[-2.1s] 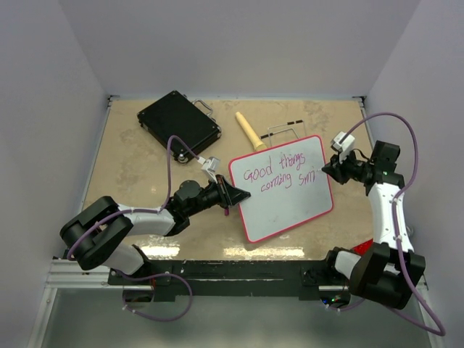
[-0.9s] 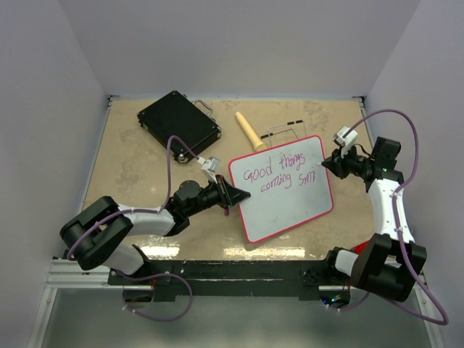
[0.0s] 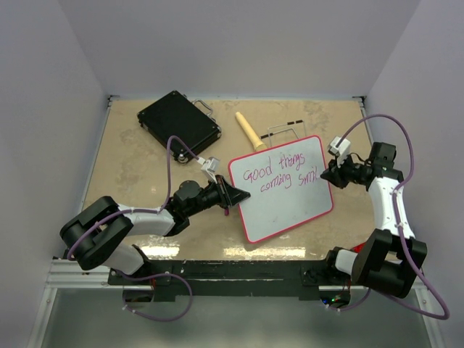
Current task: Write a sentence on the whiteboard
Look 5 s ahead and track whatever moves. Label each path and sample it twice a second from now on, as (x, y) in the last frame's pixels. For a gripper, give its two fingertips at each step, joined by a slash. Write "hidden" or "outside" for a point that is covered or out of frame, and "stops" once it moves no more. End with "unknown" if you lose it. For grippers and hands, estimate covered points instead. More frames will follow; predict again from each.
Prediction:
marker pen: (326, 176) (327, 173) (328, 171) (327, 172) (327, 173) (328, 173) (331, 170) (329, 166) (319, 173) (317, 175) (316, 175)
robot's right gripper: (322, 175)/(323, 173) (324, 172)/(325, 170) (325, 170)/(327, 168) (327, 166)/(329, 164) (325, 166)/(327, 164) (323, 173)/(325, 171) (327, 172)/(329, 170) (326, 162)/(328, 160) (314, 174)/(316, 172) stops

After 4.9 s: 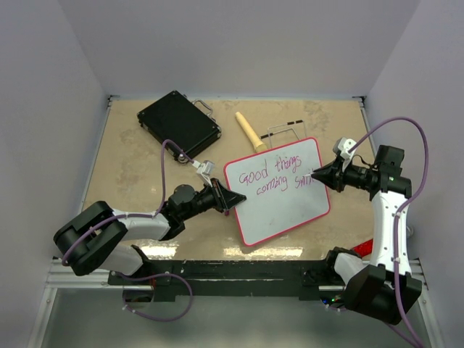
red-framed whiteboard: (278, 190) (278, 190) (278, 190) (279, 188) (279, 185) (275, 183) stops
marker pen: (316, 175) (316, 175) (315, 175) (298, 177) (282, 190) (272, 197) (270, 199) (270, 198) (270, 198) (268, 202) (270, 203)
robot's left gripper: (245, 197)/(245, 197) (245, 197)/(245, 197) (244, 196)/(245, 196) (245, 194)/(246, 194) (248, 190)/(248, 190) stops
robot's right gripper: (313, 174)/(314, 171) (313, 174)/(314, 171) (313, 174)/(314, 172) (295, 174)/(296, 172) (279, 189)/(279, 186) (266, 197)/(266, 194) (265, 198)/(265, 195) (265, 197)/(265, 195) (264, 198)/(264, 195) stops

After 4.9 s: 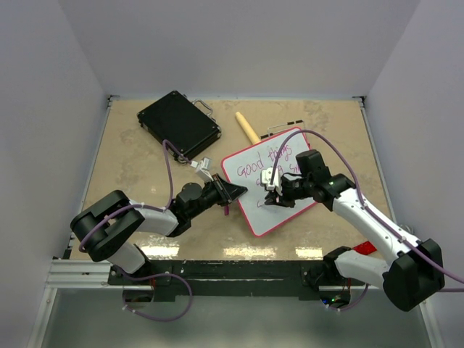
marker pen: (270, 202) (271, 205) (270, 205) (272, 196) (272, 194) (272, 195) (272, 196) (272, 193) (271, 191) (271, 192) (272, 197)
robot's right gripper: (266, 201)/(266, 199) (267, 204)/(267, 201) (266, 209)/(266, 206) (267, 194)/(267, 191) (268, 194)/(268, 191) (266, 196)/(266, 193) (266, 196)/(267, 193) (268, 191)/(268, 188) (265, 192)/(266, 190) (266, 191)/(266, 188) (267, 197)/(267, 194)

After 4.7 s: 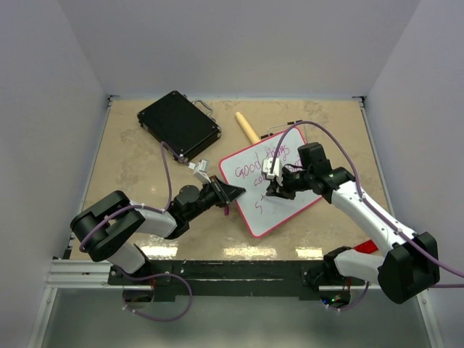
robot's right gripper: (267, 193)/(267, 190) (267, 200)/(267, 197) (270, 200)/(270, 198) (273, 195)/(274, 192) (272, 191)/(272, 189) (271, 194)/(271, 192) (273, 197)/(273, 195) (272, 192)/(272, 189) (272, 191)/(272, 189) (275, 196)/(275, 193) (276, 189)/(277, 186)

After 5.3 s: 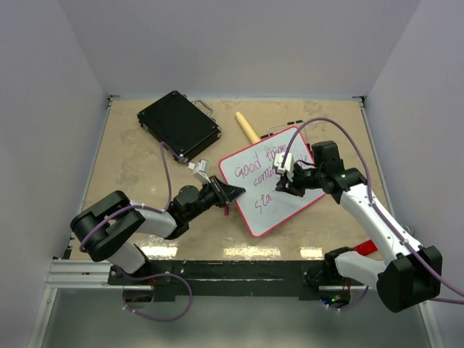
marker pen: (281, 189) (281, 189) (281, 189) (279, 190) (278, 192) (280, 195) (281, 190) (281, 189) (282, 196) (279, 203) (289, 186)
robot's right gripper: (277, 187)/(277, 185) (277, 188)/(277, 185) (277, 188)/(277, 185) (275, 189)/(275, 187) (274, 190)/(275, 188) (276, 194)/(276, 192) (277, 189)/(278, 186) (277, 187)/(278, 184) (278, 196)/(279, 193) (273, 204)/(273, 201) (286, 185)/(287, 182)

